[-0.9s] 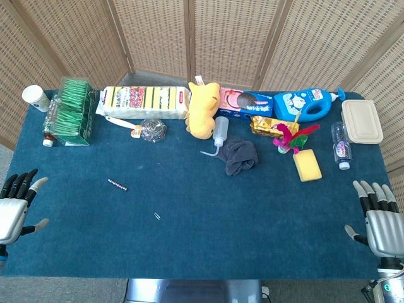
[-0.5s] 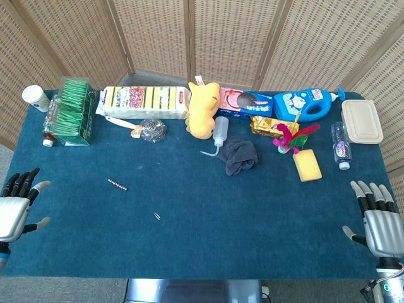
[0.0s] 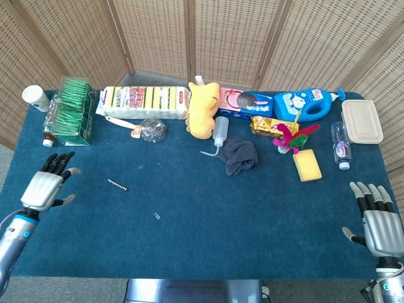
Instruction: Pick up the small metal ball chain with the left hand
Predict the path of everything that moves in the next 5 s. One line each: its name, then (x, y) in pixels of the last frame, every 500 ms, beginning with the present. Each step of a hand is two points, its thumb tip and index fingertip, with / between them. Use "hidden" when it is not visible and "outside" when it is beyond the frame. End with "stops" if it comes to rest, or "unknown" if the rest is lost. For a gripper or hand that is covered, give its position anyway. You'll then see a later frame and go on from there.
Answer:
left hand: (74, 196)/(80, 172) (90, 186)/(96, 173) (100, 185)/(105, 174) (104, 184)/(107, 175) (107, 184)/(111, 176) (109, 184)/(113, 176) (111, 184)/(112, 177) (111, 183)/(111, 178) (109, 182)/(111, 178) (108, 179)/(109, 175) (113, 178)/(114, 175)

